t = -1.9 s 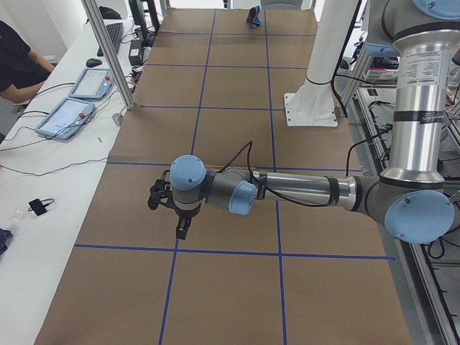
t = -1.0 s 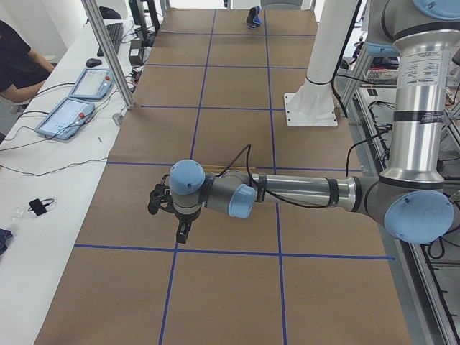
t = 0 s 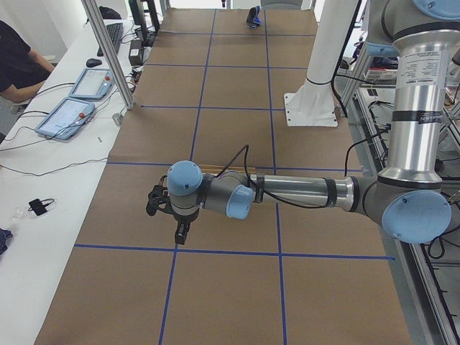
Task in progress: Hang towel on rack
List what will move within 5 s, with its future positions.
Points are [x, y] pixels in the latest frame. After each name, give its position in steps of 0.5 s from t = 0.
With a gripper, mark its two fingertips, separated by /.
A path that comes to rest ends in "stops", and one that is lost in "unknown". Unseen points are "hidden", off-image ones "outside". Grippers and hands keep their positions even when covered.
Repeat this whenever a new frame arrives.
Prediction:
blue and grey towel: [254, 17] [254, 17] [254, 17] [254, 17] [254, 17] [254, 17] [245, 15] [228, 11] [215, 11] [204, 14] [207, 24]
robot's left gripper: [183, 238]/[190, 213] [180, 245]/[187, 220] [181, 244]/[189, 220] [180, 243]/[188, 218] [179, 241]/[187, 217] [179, 240]/[187, 216] [179, 240]/[187, 215] [177, 233]/[185, 209] [170, 208]/[171, 184] [173, 163]/[169, 143] [187, 116]/[180, 100]
robot's right gripper: [225, 9]/[226, 3] [227, 9]/[228, 4] [238, 12]/[238, 6] [249, 14]/[249, 8] [252, 14]/[252, 8] [253, 16]/[253, 10] [254, 15]/[254, 14] [236, 5]/[236, 5] outside [208, 1]/[209, 1] [207, 16]/[207, 16]

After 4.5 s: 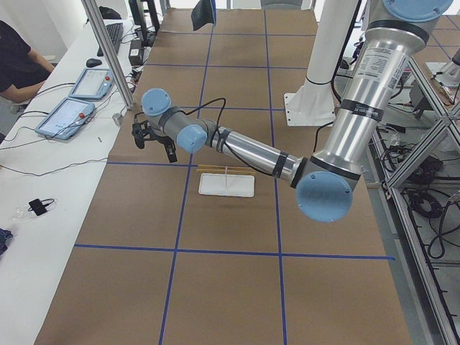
blue and grey towel: [203, 14] [207, 25] [210, 35] [218, 43] [225, 47] [228, 49] [229, 49] [229, 49] [230, 50] [216, 68] [200, 91]
robot's left gripper: [174, 159]/[170, 139] [189, 113]/[181, 97] [199, 90]/[190, 75] [202, 79]/[192, 65] [203, 77]/[194, 62] [209, 78]/[200, 63] [211, 76]/[201, 62] [211, 72]/[207, 65] [209, 69]/[209, 68] [202, 67]/[202, 67] [198, 67]/[197, 67]
robot's right gripper: [208, 2]/[208, 2] [207, 18]/[207, 18] [208, 34]/[208, 34] [213, 38]/[213, 38] [223, 45]/[223, 45] [224, 45]/[224, 46] [223, 45]/[223, 45] [223, 45]/[223, 45] [225, 47]/[225, 47] [227, 47]/[227, 47] [228, 47]/[227, 43]

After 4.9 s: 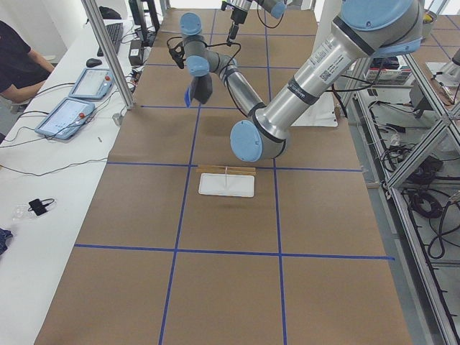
blue and grey towel: [199, 89] [207, 109] [215, 129] [220, 146] [222, 157] [223, 162] [224, 167] [225, 171] stops
robot's left gripper: [198, 66]/[198, 66] [196, 79]/[195, 78] [202, 102]/[202, 101] [212, 129]/[212, 129] [217, 157]/[217, 157] [215, 177]/[215, 177] [212, 191]/[212, 190] [206, 201]/[203, 190] [195, 204]/[193, 182] [180, 231]/[186, 208] [182, 249]/[188, 225]
robot's right gripper: [228, 47]/[228, 44] [223, 39]/[222, 32] [214, 29]/[213, 22] [210, 22]/[209, 16] [209, 21]/[209, 15] [210, 21]/[210, 16] [210, 21]/[209, 15] [210, 19]/[210, 14] [213, 19]/[213, 13] [214, 12]/[216, 6] [226, 8]/[228, 1]

